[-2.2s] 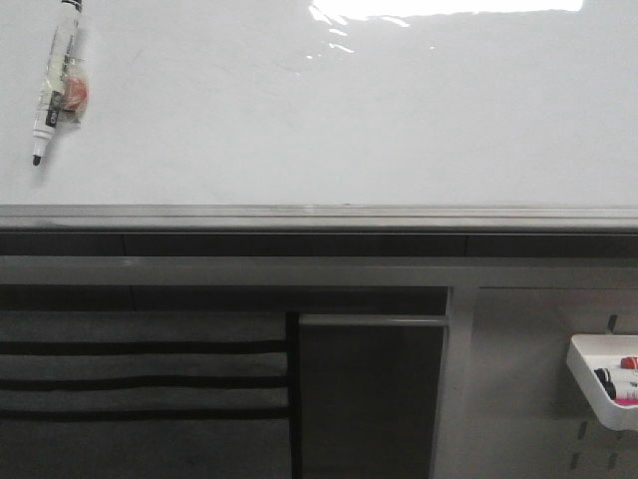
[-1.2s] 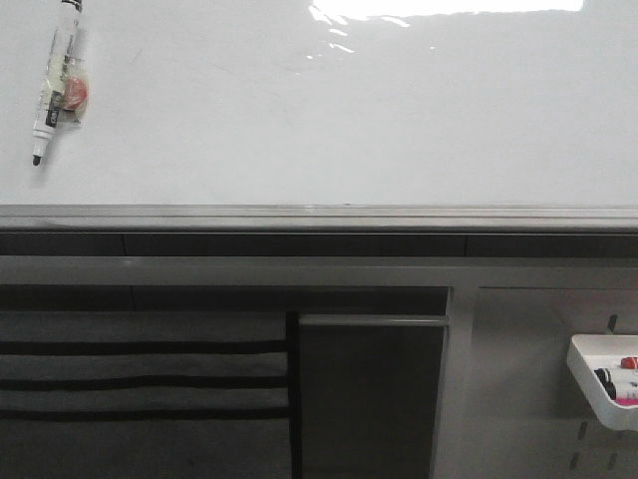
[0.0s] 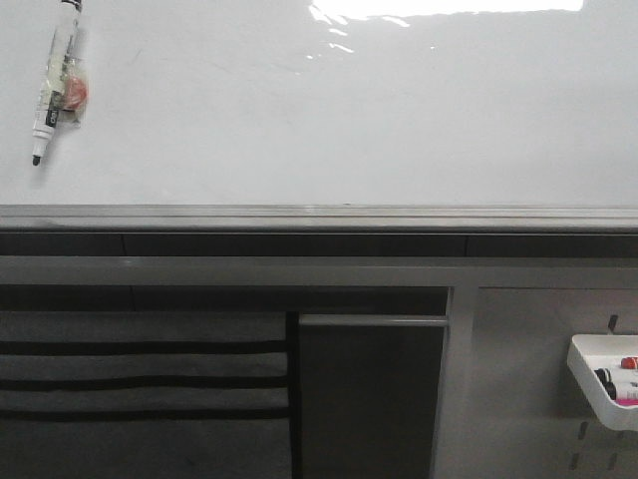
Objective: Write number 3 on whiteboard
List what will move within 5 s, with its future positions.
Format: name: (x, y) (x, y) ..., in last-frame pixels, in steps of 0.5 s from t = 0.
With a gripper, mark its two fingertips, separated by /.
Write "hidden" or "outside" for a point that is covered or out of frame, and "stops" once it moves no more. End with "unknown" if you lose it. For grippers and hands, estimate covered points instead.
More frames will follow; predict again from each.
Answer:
black marker with taped red magnet: (58, 80) (58, 80) (58, 80) (58, 80) (58, 80) (58, 80) (58, 80) (56, 72) (77, 59) (133, 58) (141, 67)
left gripper: outside outside outside outside outside (53, 126)/(54, 102) (85, 135)/(85, 102) (62, 126)/(75, 94) (53, 130)/(56, 69) (76, 154)/(69, 62) (80, 166)/(74, 65)
right gripper: outside outside outside outside outside outside outside outside outside (511, 19)/(549, 9) (295, 34)/(340, 33)

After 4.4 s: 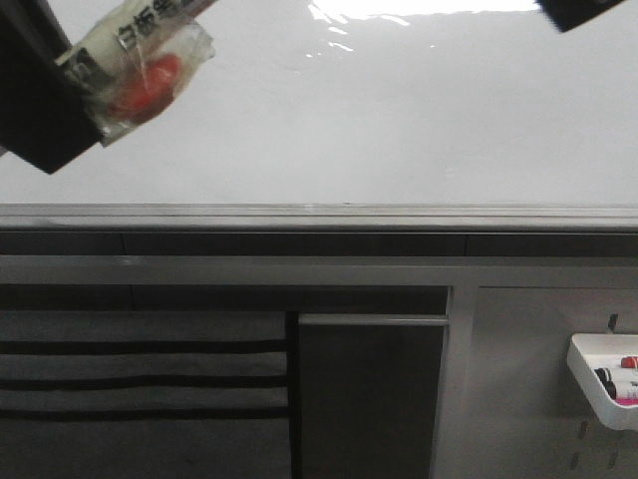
black marker with taped red magnet: (132, 56) (139, 65) (146, 73) (195, 45) (402, 25) (493, 32) (445, 46) (397, 60) (359, 108) (347, 129) (333, 51)
left gripper: (76, 152)/(68, 62) (79, 164)/(73, 64) (81, 175)/(78, 67) (61, 84)/(52, 27) outside outside outside outside outside outside outside
right gripper: (551, 16)/(588, 5) (335, 31)/(379, 29) (163, 44)/(213, 48) (225, 21)/(261, 19) (432, 8)/(459, 7) (513, 19)/(539, 21) (456, 33)/(481, 35) (399, 48)/(423, 50) (361, 99)/(385, 100) (351, 116)/(376, 116) (348, 37)/(377, 36)

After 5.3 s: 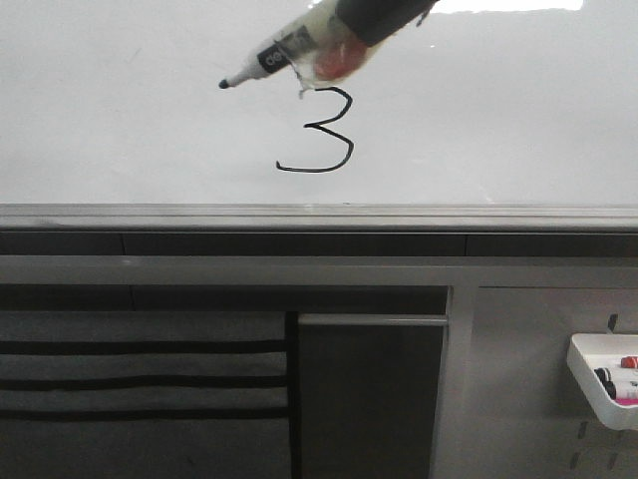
black marker with taped red magnet: (328, 38) (214, 42) (209, 48) (206, 44) (203, 40) (94, 48) (73, 73) (73, 81) stops
left gripper: outside (12, 12)/(5, 0) (172, 136)/(164, 35) (168, 122)/(157, 35) (163, 108)/(149, 35) (89, 104)/(81, 40) (78, 125)/(85, 70) (72, 89)/(72, 57) outside outside outside
right gripper: (353, 28)/(383, 24) (236, 37)/(267, 32) (231, 47)/(264, 42) (235, 41)/(267, 35) (239, 34)/(270, 27) outside outside outside outside outside outside

